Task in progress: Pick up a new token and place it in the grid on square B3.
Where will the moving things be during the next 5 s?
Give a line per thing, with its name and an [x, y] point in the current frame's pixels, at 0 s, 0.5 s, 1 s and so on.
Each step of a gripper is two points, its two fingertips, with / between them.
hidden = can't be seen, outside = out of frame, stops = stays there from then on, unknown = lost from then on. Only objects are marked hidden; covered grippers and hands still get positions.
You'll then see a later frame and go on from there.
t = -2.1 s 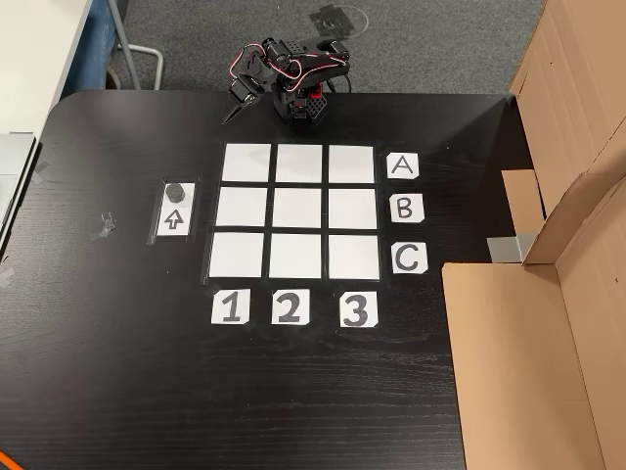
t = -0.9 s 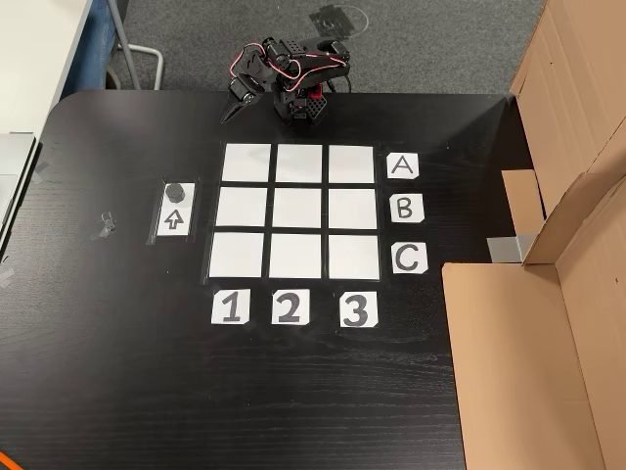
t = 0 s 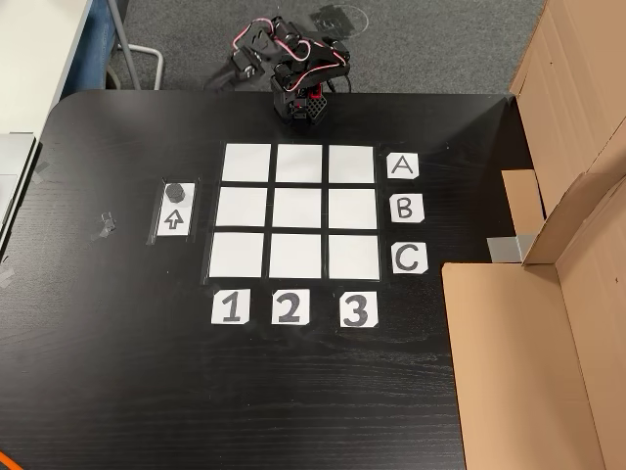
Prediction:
gripper: [206, 94]/[214, 100] [187, 87]/[201, 91] [165, 103]/[187, 101] [152, 121]/[178, 114] [162, 157]/[184, 141] [180, 181]/[201, 162] [166, 181]/[191, 164] [171, 184]/[196, 167] [169, 191]/[194, 174] [177, 199]/[187, 190] [177, 198]/[178, 197]

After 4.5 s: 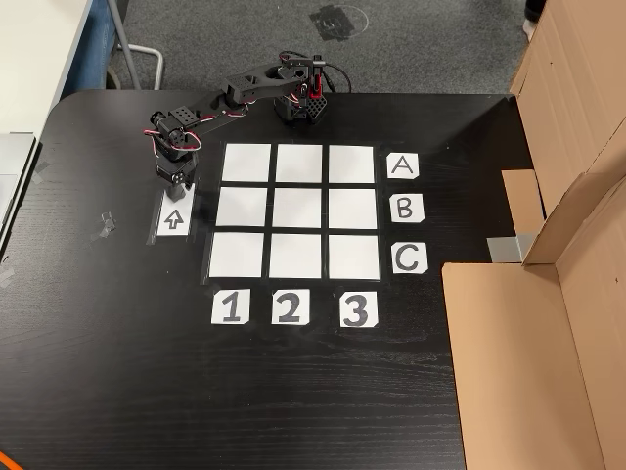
dark gray hexagonal token: [175, 192] [175, 188] [174, 185] [172, 183] [178, 184] [189, 186] [191, 189] [198, 197] [201, 205] [196, 198] [190, 183]
gripper: [177, 199]/[187, 190] [177, 198]/[178, 197] [177, 195]/[207, 165] [162, 177]/[198, 151] [163, 181]/[168, 178] [163, 182]/[175, 173] [173, 193]/[196, 170] [184, 201]/[209, 171] [193, 208]/[217, 175] [197, 214]/[210, 196] [191, 211]/[198, 202]

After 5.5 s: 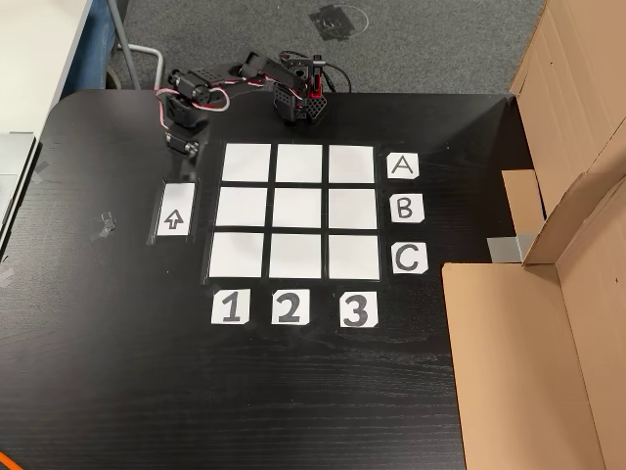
dark gray hexagonal token: [183, 167] [236, 178] [290, 189] [330, 195] [350, 194] hidden hidden hidden hidden [354, 172] [354, 172]
gripper: [181, 182]/[189, 175] [245, 200]/[249, 190] [301, 205]/[301, 194] [335, 205]/[333, 195] [355, 203]/[351, 192] [358, 203]/[352, 188] [358, 200]/[344, 167] [337, 202]/[328, 171] [290, 200]/[291, 171] [214, 178]/[230, 156] [162, 134]/[189, 120]

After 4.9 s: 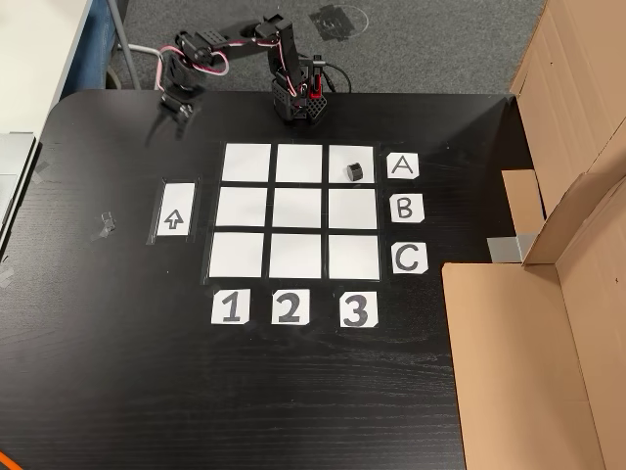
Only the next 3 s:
gripper: [168, 141]/[193, 127] [162, 103]/[191, 97] [176, 93]/[195, 92] [199, 91]/[199, 91] [205, 102]/[205, 102] [205, 103]/[206, 103] unknown

